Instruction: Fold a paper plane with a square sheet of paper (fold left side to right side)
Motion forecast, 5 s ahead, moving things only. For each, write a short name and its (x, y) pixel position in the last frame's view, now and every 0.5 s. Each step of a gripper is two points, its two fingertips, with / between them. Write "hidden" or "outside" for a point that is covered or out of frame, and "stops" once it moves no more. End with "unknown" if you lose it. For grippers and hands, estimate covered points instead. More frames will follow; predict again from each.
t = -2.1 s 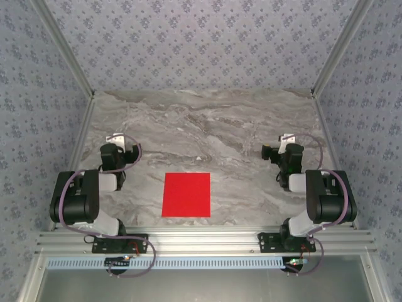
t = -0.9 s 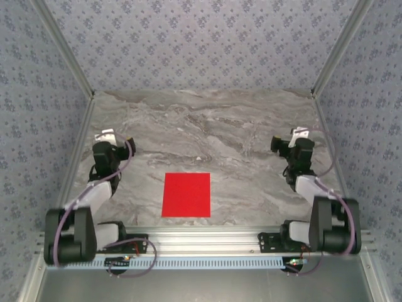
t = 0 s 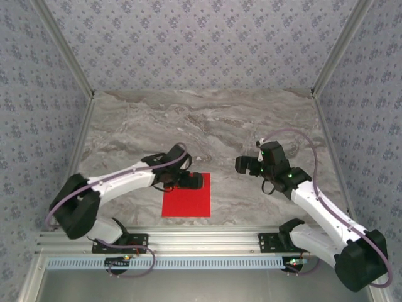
red paper sheet: (187, 194) (187, 194) (190, 183) (193, 173) (197, 162) (197, 162) (196, 162) (195, 162) (193, 161) (197, 152) (199, 144)
robot's left gripper: (178, 184)/(198, 184) (179, 186)/(200, 188) (182, 176)/(203, 180) (189, 156)/(209, 158) (174, 150)/(192, 147) (180, 167)/(192, 160) (180, 170)/(192, 163) (181, 170)/(192, 164) (180, 169)/(192, 162) (156, 152)/(166, 143) (164, 138)/(170, 134)
robot's right gripper: (238, 162)/(260, 163) (243, 164)/(266, 165) (245, 164)/(267, 166) (245, 164)/(268, 166) (227, 156)/(247, 157) (205, 145)/(222, 145) (202, 148)/(220, 148) (196, 154)/(212, 153) (196, 162)/(203, 161) (197, 154)/(199, 154) (207, 141)/(208, 140)

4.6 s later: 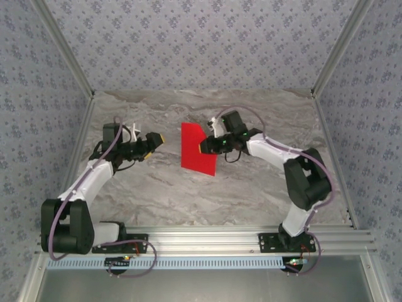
red paper sheet: (198, 149) (199, 143) (200, 144) (199, 155) (199, 166) (201, 170) (205, 169) (207, 169) stops
robot's left gripper: (155, 150)/(164, 141) (170, 136)/(175, 135) (183, 137)/(185, 140) (186, 145)/(187, 145) (184, 166)/(185, 166) (183, 168)/(186, 167) (197, 161)/(204, 158) (199, 164)/(206, 160) (202, 162)/(207, 160) (201, 163)/(206, 160) (196, 167)/(206, 165)
robot's right gripper: (199, 150)/(201, 150) (206, 141)/(207, 140) (205, 145)/(205, 144) (219, 141)/(231, 137) (218, 161)/(224, 161) (212, 169)/(216, 169) (211, 169)/(216, 169) (216, 159)/(225, 161) (209, 156)/(215, 158) (211, 162)/(211, 162) (217, 165)/(217, 165)

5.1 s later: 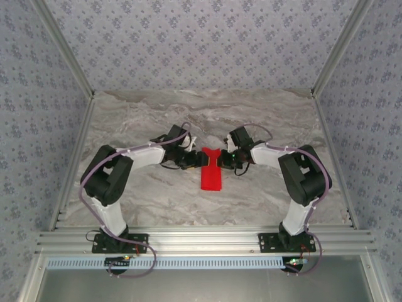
robot's right gripper: (218, 166)/(218, 166) (216, 164)/(221, 165) (228, 156)/(238, 157) (233, 157)/(243, 159) (233, 158)/(243, 160) (233, 159)/(243, 161) (233, 159)/(243, 161) (233, 159)/(243, 161) (232, 159)/(242, 161) (220, 167)/(220, 167) (215, 168)/(215, 168)

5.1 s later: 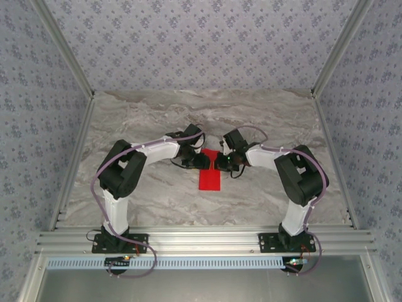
robot's left gripper: (198, 168)/(206, 168) (193, 160)/(202, 160) (206, 163)/(209, 163) (203, 170)/(205, 170) (194, 170)/(197, 169) (205, 166)/(207, 165) (204, 171)/(207, 170) (204, 171)/(206, 170) (204, 171)/(206, 170) (205, 176)/(207, 176) (204, 187)/(207, 187)
robot's right gripper: (215, 168)/(215, 168) (215, 169)/(215, 169) (215, 169)/(215, 169) (215, 169)/(215, 169) (215, 169)/(215, 169) (215, 169)/(215, 169) (214, 169)/(214, 169) (212, 157)/(212, 157) (210, 157)/(210, 157) (211, 160)/(211, 160) (210, 161)/(210, 161)

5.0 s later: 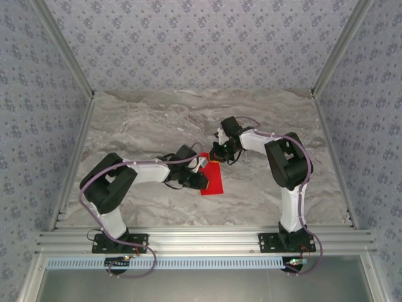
robot's left gripper: (204, 187)/(207, 187) (200, 197)/(203, 197) (195, 175)/(198, 174) (203, 171)/(205, 170) (204, 176)/(207, 175) (204, 176)/(207, 175) (204, 176)/(207, 175) (202, 173)/(205, 173) (202, 171)/(205, 171) (201, 164)/(204, 162) (200, 154)/(202, 152)
robot's right gripper: (210, 161)/(210, 161) (210, 161)/(210, 161) (210, 161)/(210, 161) (210, 161)/(210, 161) (209, 161)/(209, 161) (213, 149)/(217, 149) (216, 189)/(217, 189) stops

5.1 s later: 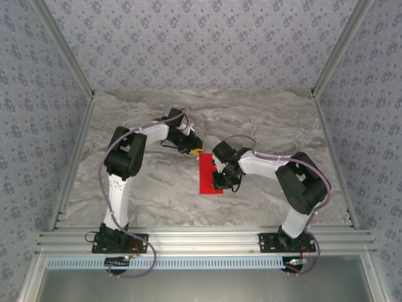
robot's left gripper: (199, 151)/(202, 150) (177, 140)/(182, 137) (201, 165)/(206, 164) (202, 163)/(207, 162) (203, 163)/(207, 162) (203, 163)/(207, 162) (203, 163)/(207, 162) (197, 159)/(205, 158) (203, 180)/(216, 189) (212, 180)/(226, 192) (211, 185)/(219, 192)
robot's right gripper: (217, 190)/(218, 190) (209, 183)/(217, 182) (227, 165)/(238, 169) (228, 169)/(240, 173) (219, 175)/(227, 179) (215, 178)/(223, 181) (212, 173)/(219, 177) (213, 167)/(219, 171) (210, 158)/(215, 162) stops

